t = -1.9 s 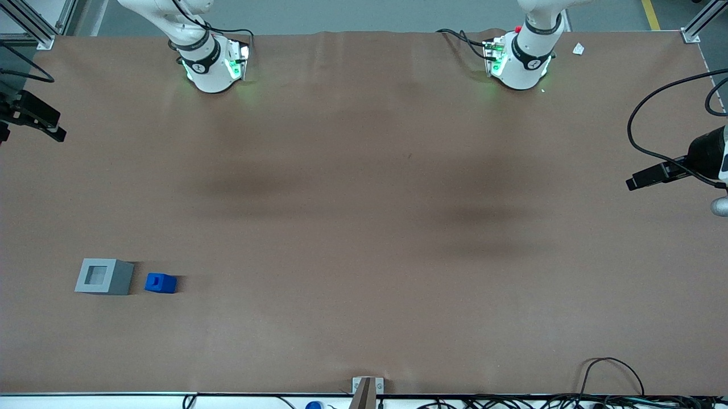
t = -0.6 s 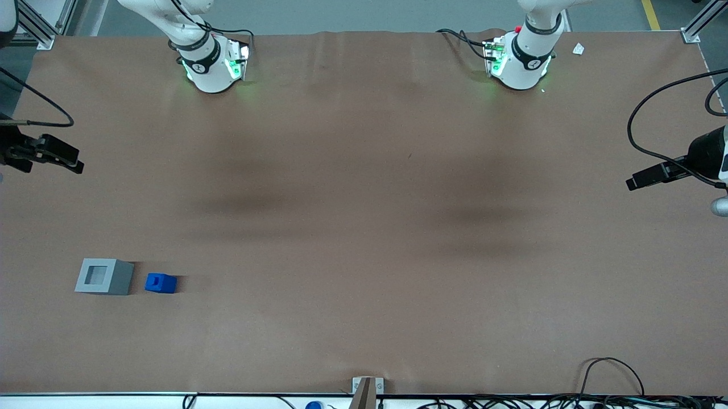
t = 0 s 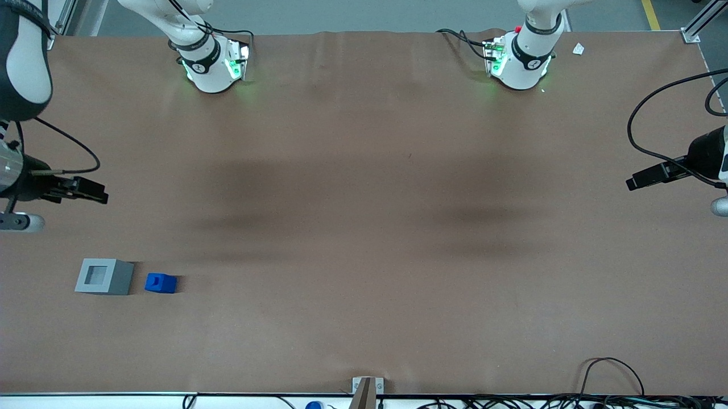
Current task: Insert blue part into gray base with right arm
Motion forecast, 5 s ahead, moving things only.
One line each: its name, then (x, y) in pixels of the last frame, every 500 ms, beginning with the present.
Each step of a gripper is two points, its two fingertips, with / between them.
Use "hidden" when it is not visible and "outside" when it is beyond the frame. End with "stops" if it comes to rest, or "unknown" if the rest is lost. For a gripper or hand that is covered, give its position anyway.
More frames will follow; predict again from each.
gripper: (63, 199)/(105, 199) (85, 228)/(123, 228) (103, 245)/(138, 246) (121, 260)/(153, 262) (132, 266)/(163, 268) (139, 275)/(168, 277) (145, 282)/(172, 284) (145, 282)/(171, 285) stops

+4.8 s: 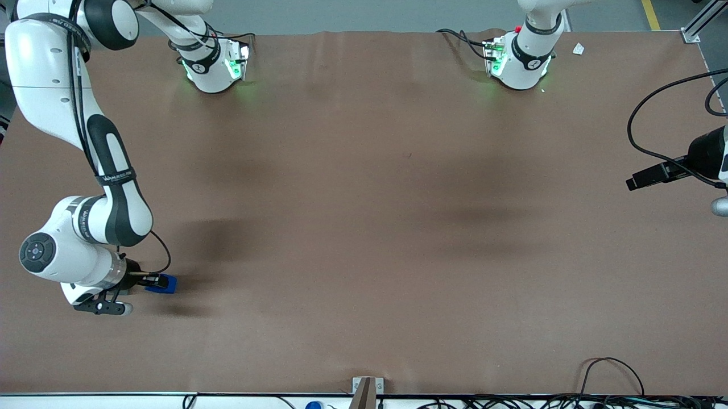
blue part: (160, 283) (159, 284) (157, 283) (147, 277) (131, 269) (110, 268) (91, 268) (84, 269) stops
gripper: (148, 283)/(166, 285) (149, 283)/(165, 285) (145, 284)/(161, 285) (133, 277)/(149, 279) (117, 268)/(133, 270) (94, 268)/(111, 270) (74, 268)/(91, 270) stops

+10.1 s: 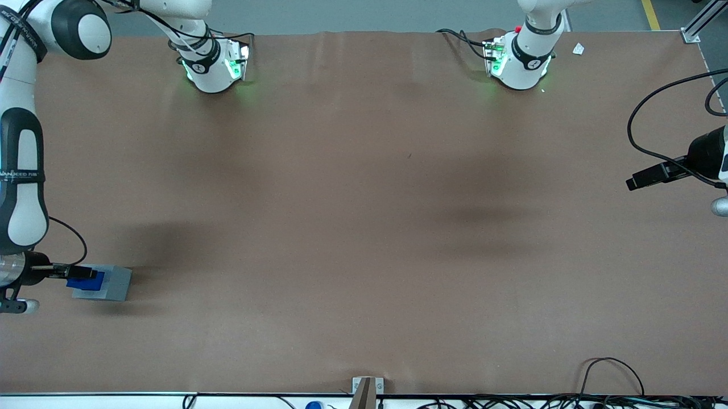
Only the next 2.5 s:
gripper: (65, 273)/(95, 274) (38, 254)/(74, 254) (6, 197)/(52, 193) outside/(30, 122) (16, 132)/(67, 129) (19, 128)/(70, 124)

